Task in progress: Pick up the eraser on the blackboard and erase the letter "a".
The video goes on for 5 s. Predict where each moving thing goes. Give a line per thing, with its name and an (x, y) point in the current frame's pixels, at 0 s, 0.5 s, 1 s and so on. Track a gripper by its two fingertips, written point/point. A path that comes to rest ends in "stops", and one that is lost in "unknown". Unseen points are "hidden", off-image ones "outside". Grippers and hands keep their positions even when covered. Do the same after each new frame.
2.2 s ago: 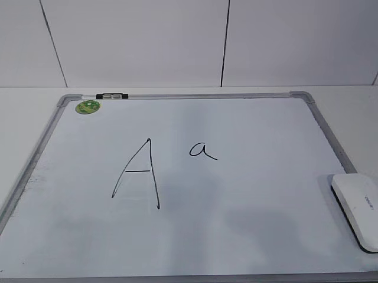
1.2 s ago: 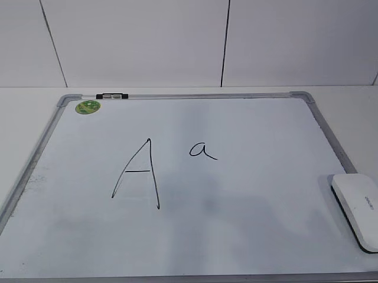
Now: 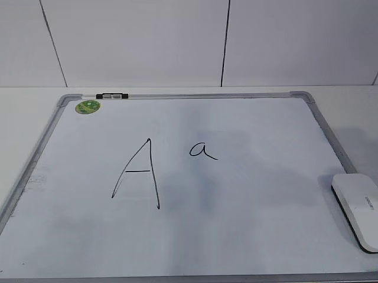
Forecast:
right gripper: outside outside (374, 223)/(377, 221) (363, 221)/(377, 219) (360, 222)/(377, 219) (354, 220)/(377, 218) (347, 218)/(377, 216) (346, 218)/(377, 215) (346, 220)/(377, 217) (347, 223)/(377, 219) (347, 223)/(377, 219)

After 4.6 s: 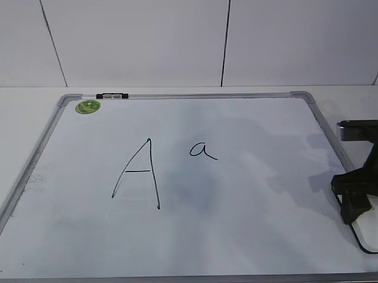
white board eraser: (364, 212) (364, 212) (364, 211) (362, 205) (336, 183) (298, 154) (269, 143) (243, 134) stops
right gripper: (347, 223)/(377, 219) (347, 223)/(377, 219) (347, 223)/(377, 219) (344, 216)/(377, 212) (318, 193)/(357, 185) (278, 164)/(324, 149) (251, 152)/(294, 137) (226, 144)/(265, 127) stops

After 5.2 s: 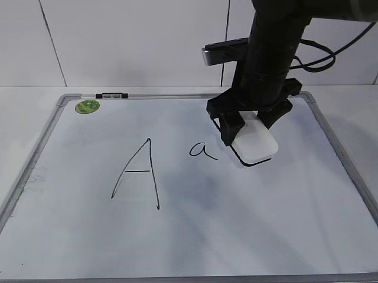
white board eraser: (245, 136) (245, 136) (245, 136) (245, 136) (245, 136) (238, 139) (231, 143) (223, 148) (214, 153) (205, 159) (201, 162)
left gripper: outside (0, 141)/(4, 138) (5, 152)/(20, 150) (14, 159)/(25, 157) (23, 166)/(30, 164) stops
right gripper: (227, 146)/(267, 129) (227, 146)/(267, 129) (227, 146)/(267, 129) (227, 146)/(267, 129) (227, 146)/(267, 129) (222, 149)/(259, 133) (215, 153)/(250, 137) (208, 157)/(241, 142) (199, 163)/(233, 146) (191, 168)/(224, 151) (187, 171)/(221, 153)

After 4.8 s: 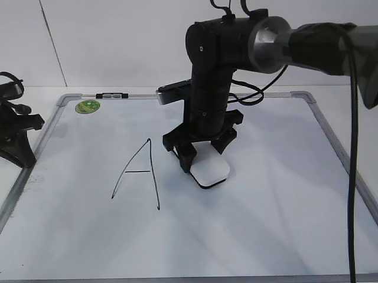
white board eraser: (201, 162) (202, 161) (207, 159) (221, 152) (227, 149) (214, 155) (197, 163) (186, 171) (185, 171) (206, 150) (249, 105)
right gripper: (186, 172)/(220, 153) (188, 171)/(222, 153) (192, 168)/(227, 151) (206, 161)/(240, 146) (212, 157)/(246, 144) (199, 164)/(233, 149) (182, 173)/(217, 155) (170, 180)/(206, 161) (169, 181)/(205, 162) (189, 160)/(225, 142) (228, 113)/(268, 98)

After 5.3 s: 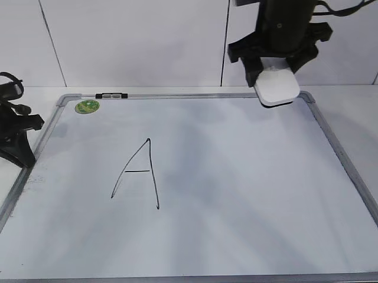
white board eraser: (273, 80) (328, 109) (330, 121) (332, 133) (334, 145) (333, 146) (332, 147) (331, 148) (330, 149) stops
right gripper: (250, 87)/(292, 74) (307, 117)/(351, 106) (310, 129)/(353, 119) (313, 140)/(355, 132) (315, 152)/(357, 145) (314, 153)/(355, 147) (313, 154)/(354, 148) (312, 155)/(353, 149) (311, 156)/(352, 151) (309, 155)/(350, 152) (306, 151)/(348, 150)

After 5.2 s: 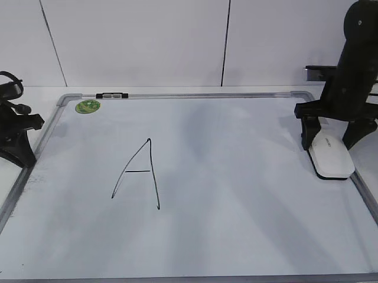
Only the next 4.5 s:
left gripper: (24, 167)/(31, 166) (6, 158)/(26, 155) (0, 138)/(14, 134) outside outside outside outside outside outside outside
right gripper: (305, 150)/(347, 149) (305, 147)/(346, 147) (315, 118)/(357, 119) (327, 78)/(370, 83) (330, 59)/(373, 67) outside outside outside outside outside

